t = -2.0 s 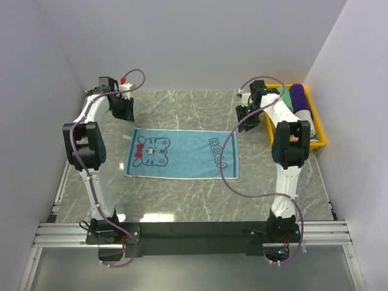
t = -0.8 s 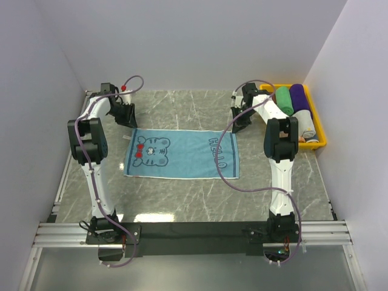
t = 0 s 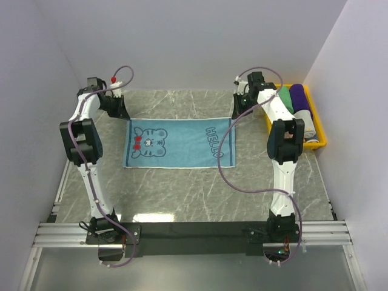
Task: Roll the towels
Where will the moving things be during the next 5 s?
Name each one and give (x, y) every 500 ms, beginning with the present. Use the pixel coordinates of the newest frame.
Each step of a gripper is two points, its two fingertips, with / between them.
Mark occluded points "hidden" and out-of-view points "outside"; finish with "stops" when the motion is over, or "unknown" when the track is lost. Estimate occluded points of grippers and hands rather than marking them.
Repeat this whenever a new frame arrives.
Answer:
blue printed towel: (180, 143) (179, 150) (178, 156) (177, 157) (176, 158) (176, 158) (176, 158) (176, 158) (176, 158) (177, 156) (177, 155)
robot's left gripper: (130, 118)/(130, 118) (121, 131)/(121, 131) (124, 158)/(124, 158) (123, 155)/(123, 155) (121, 156)/(121, 156) (121, 159)/(121, 159) (120, 162)/(122, 167) (123, 160)/(124, 161) (121, 167)/(122, 167) (115, 142)/(120, 144) (97, 119)/(116, 122)
robot's right gripper: (233, 118)/(233, 118) (235, 130)/(235, 130) (234, 145)/(234, 145) (233, 143)/(233, 143) (232, 150)/(232, 150) (229, 153)/(229, 153) (229, 157)/(233, 155) (228, 155)/(229, 154) (229, 154)/(230, 153) (233, 143)/(238, 142) (233, 149)/(238, 149)

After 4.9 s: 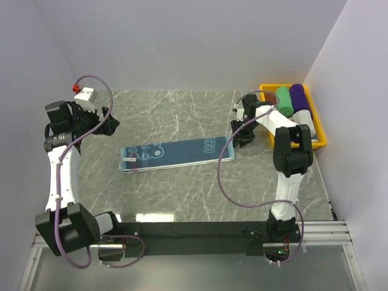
blue printed towel: (177, 155) (176, 155) (185, 152) (186, 151) (178, 152) (175, 153) (174, 153) (173, 153) (173, 153) (170, 156) (169, 156)
robot's left gripper: (99, 117)/(118, 122) (91, 117)/(112, 120) (89, 117)/(110, 120) (90, 120)/(111, 122) (93, 126)/(114, 127) (95, 134)/(115, 134) (97, 138)/(117, 137) (119, 148)/(133, 148) (143, 157)/(147, 156) (147, 130)/(150, 130) (141, 143)/(147, 144)
robot's right gripper: (234, 147)/(240, 147) (227, 151)/(231, 151) (237, 149)/(237, 149) (234, 139)/(234, 139) (198, 142)/(198, 142) (186, 152)/(186, 152) (180, 152)/(180, 152) (186, 139)/(191, 139) (203, 142)/(204, 141) (201, 172)/(203, 172) (202, 150)/(206, 149)

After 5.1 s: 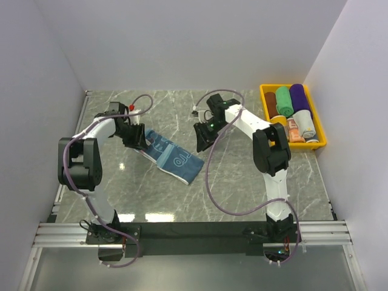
robot's left gripper: (141, 149)/(147, 149) (141, 150)/(147, 150) (141, 148)/(147, 147) (141, 146)/(147, 146) (141, 146)/(147, 146) (142, 145)/(146, 145) (143, 143)/(147, 143) (152, 133)/(157, 133) (151, 125)/(158, 129) (160, 162)/(164, 173) (173, 178)/(173, 187)
robot's right gripper: (198, 151)/(202, 150) (198, 160)/(202, 159) (197, 163)/(201, 162) (195, 160)/(197, 159) (195, 164)/(198, 164) (199, 170)/(199, 170) (199, 172)/(199, 172) (197, 177)/(198, 177) (193, 140)/(196, 140) (170, 152)/(171, 152) (177, 158)/(178, 158)

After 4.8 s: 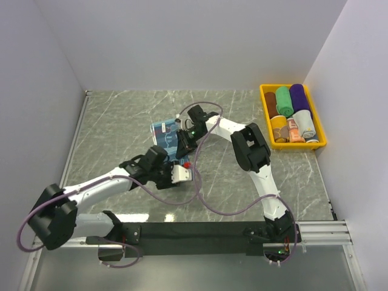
robot's left gripper: (173, 173)/(173, 184) (175, 180)/(175, 181) (175, 184)/(175, 184) (173, 167)/(173, 167) (170, 160)/(170, 160) (170, 157)/(170, 158) (154, 153)/(157, 158) (170, 163)/(172, 174) (176, 169)/(176, 172) (179, 174)/(179, 175) (177, 177)/(177, 177)
robot's right gripper: (176, 158)/(177, 158) (178, 158)/(179, 158) (184, 167)/(185, 167) (188, 150)/(191, 150) (191, 148)/(194, 148) (180, 152)/(183, 154) (181, 160)/(183, 161) (183, 162)/(183, 162) (183, 162)/(183, 162) (199, 146)/(201, 147) (226, 141)/(231, 138)

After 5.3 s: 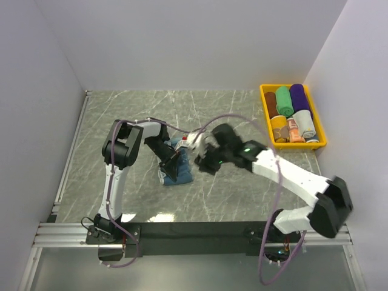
blue printed towel: (175, 162) (172, 167) (170, 169) (167, 175) (167, 177) (167, 176) (168, 175) (169, 174) stops
robot's left gripper: (176, 181)/(176, 181) (173, 185)/(174, 185) (169, 186)/(169, 186) (144, 170)/(145, 171) (133, 171)/(137, 180) (159, 183)/(158, 196) (165, 190)/(165, 192) (167, 189)/(167, 189) (168, 185)/(168, 185) stops
robot's right gripper: (199, 170)/(201, 160) (179, 190)/(177, 181) (173, 186)/(173, 186) (171, 194)/(171, 194) (170, 193)/(170, 193) (170, 192)/(170, 192) (171, 191)/(171, 191) (193, 155)/(195, 155) (215, 163)/(218, 160) (182, 187)/(182, 175) (174, 184)/(174, 182)

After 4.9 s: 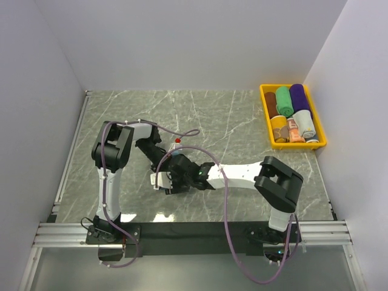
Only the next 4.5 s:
blue printed towel: (170, 172) (167, 172) (166, 181) (169, 187) (170, 187) (172, 186) (174, 183) stops
robot's left gripper: (168, 184)/(168, 184) (161, 176)/(162, 177) (139, 163)/(142, 167) (154, 187)/(154, 197) (167, 194)/(165, 201) (170, 197)/(170, 197) (172, 190)/(172, 190) (172, 184)/(172, 184) stops
robot's right gripper: (175, 188)/(174, 179) (170, 183)/(170, 183) (169, 192)/(169, 192) (172, 196)/(172, 196) (174, 196)/(174, 196) (181, 178)/(184, 176) (225, 147)/(230, 144) (217, 176)/(221, 170) (184, 188)/(184, 179) (181, 192)/(180, 181)

